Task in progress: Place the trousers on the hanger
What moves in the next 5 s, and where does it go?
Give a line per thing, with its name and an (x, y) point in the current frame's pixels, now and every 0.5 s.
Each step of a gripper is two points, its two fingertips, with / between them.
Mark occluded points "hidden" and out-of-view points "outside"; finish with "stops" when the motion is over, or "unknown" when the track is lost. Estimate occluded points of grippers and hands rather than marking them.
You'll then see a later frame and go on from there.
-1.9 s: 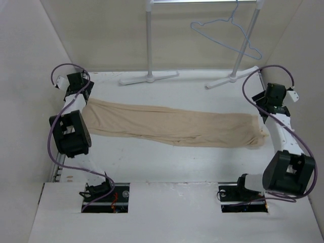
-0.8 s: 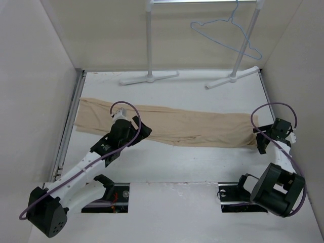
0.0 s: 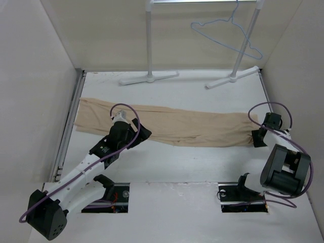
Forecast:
beige trousers: (168, 125) (175, 126) (187, 127) (186, 124) (172, 120) (165, 122) (158, 123) stops
robot's left gripper: (139, 138)/(150, 132) (135, 136)/(146, 129) (152, 113)/(166, 107) (105, 102)/(117, 90) (88, 122)/(97, 108) (78, 130)/(87, 115) (100, 125)/(108, 117) (128, 106)/(137, 105) (127, 103)/(135, 104) (129, 106)/(137, 106) (130, 106)/(133, 106)
robot's right gripper: (254, 137)/(255, 143) (264, 132)/(264, 132) (292, 110)/(292, 111) (251, 86)/(251, 86) (179, 76)/(179, 76) (116, 111)/(126, 110) (185, 113)/(186, 113) (198, 137)/(205, 138) (202, 139)/(209, 141) (202, 141)/(209, 143) (202, 142)/(209, 144)

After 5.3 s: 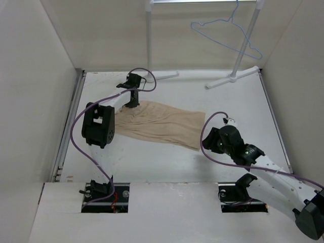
beige trousers: (156, 124) (154, 122) (154, 122) (154, 123) (154, 123) (154, 123) (154, 123) (156, 128) (155, 135) stops
robot's left gripper: (131, 107)/(132, 107) (125, 94)/(126, 94) (114, 93)/(115, 93) (102, 98)/(117, 93) (108, 122)/(116, 116) (112, 120)/(115, 117) (109, 113)/(110, 111) (105, 119)/(106, 118) (96, 147)/(103, 141) (115, 129)/(126, 123) (125, 138)/(136, 131)
robot's right gripper: (201, 143)/(208, 145) (200, 143)/(209, 146) (196, 137)/(207, 140) (196, 134)/(207, 137) (202, 139)/(205, 140) (201, 141)/(210, 144) (195, 144)/(199, 146) (203, 141)/(203, 141) (206, 149)/(207, 150) (203, 141)/(212, 146) (201, 104)/(201, 104)

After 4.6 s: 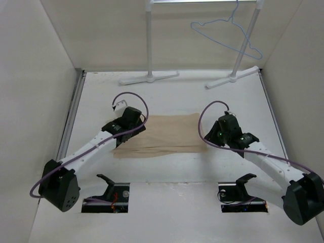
blue wire hanger: (229, 33) (229, 33) (229, 33) (229, 33) (231, 24) (222, 25) (221, 37) (220, 56) (209, 103) (210, 124) (217, 129)
robot's left gripper: (129, 132)/(140, 127) (126, 134)/(137, 127) (141, 137)/(153, 133) (145, 127)/(157, 123) (146, 127)/(158, 123) (147, 126)/(159, 123) (147, 124)/(159, 120) (152, 116)/(163, 113) (172, 104)/(178, 100) (206, 116)/(214, 114) (215, 124)/(222, 123)
robot's right gripper: (205, 138)/(208, 139) (207, 59)/(207, 59) (238, 30)/(253, 34) (243, 36)/(258, 38) (240, 39)/(241, 39) (231, 38)/(231, 38) (231, 54)/(231, 54) (227, 66)/(227, 66) (213, 115)/(213, 115) (212, 137)/(212, 137) (218, 141)/(218, 141)

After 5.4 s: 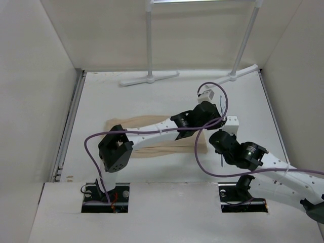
beige trousers: (155, 135) (155, 135) (155, 135) (155, 135) (156, 134) (161, 133) (168, 131) (172, 131) (172, 131) (174, 129) (180, 125)
blue wire hanger: (222, 130) (212, 131) (206, 133) (203, 133) (197, 133) (185, 135) (173, 135) (167, 135) (168, 135) (173, 131) (181, 122)
robot's left gripper: (223, 122)/(224, 122) (212, 126)/(213, 126) (202, 131)/(203, 131) (195, 131)/(196, 130) (191, 135)/(192, 135) (175, 137)/(176, 136) (156, 134)/(157, 133) (171, 127)/(172, 126) (173, 127)/(174, 127) (171, 124)/(173, 124) (144, 125)/(160, 118)
robot's right gripper: (220, 141)/(220, 141) (220, 141)/(226, 142) (213, 129)/(214, 129) (201, 128)/(205, 130) (199, 130)/(199, 130) (211, 118)/(211, 118) (214, 118)/(222, 124) (182, 133)/(189, 132) (163, 145)/(168, 144) (163, 138)/(163, 138) (173, 128)/(173, 128)

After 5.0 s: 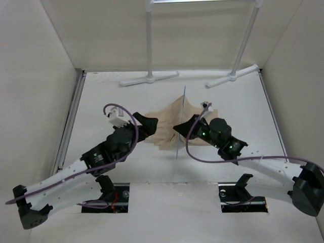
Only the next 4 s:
beige trousers: (180, 125) (205, 73) (205, 69) (212, 64) (223, 61) (221, 60) (224, 66) stops
blue wire hanger: (181, 122) (208, 57) (208, 43) (220, 34) (232, 30) (233, 28) (234, 32) stops
robot's left gripper: (141, 125)/(156, 118) (125, 130)/(140, 122) (125, 131)/(140, 123) (127, 132)/(143, 124) (128, 131)/(144, 123) (131, 132)/(146, 123) (132, 132)/(147, 124) (130, 133)/(145, 124) (130, 139)/(147, 131)
robot's right gripper: (174, 126)/(174, 126) (195, 63)/(195, 63) (198, 44)/(198, 44) (211, 31)/(211, 31) (220, 28)/(220, 28) (224, 23)/(224, 23) (224, 32)/(224, 33) (224, 44)/(233, 57) (211, 105)/(223, 113)

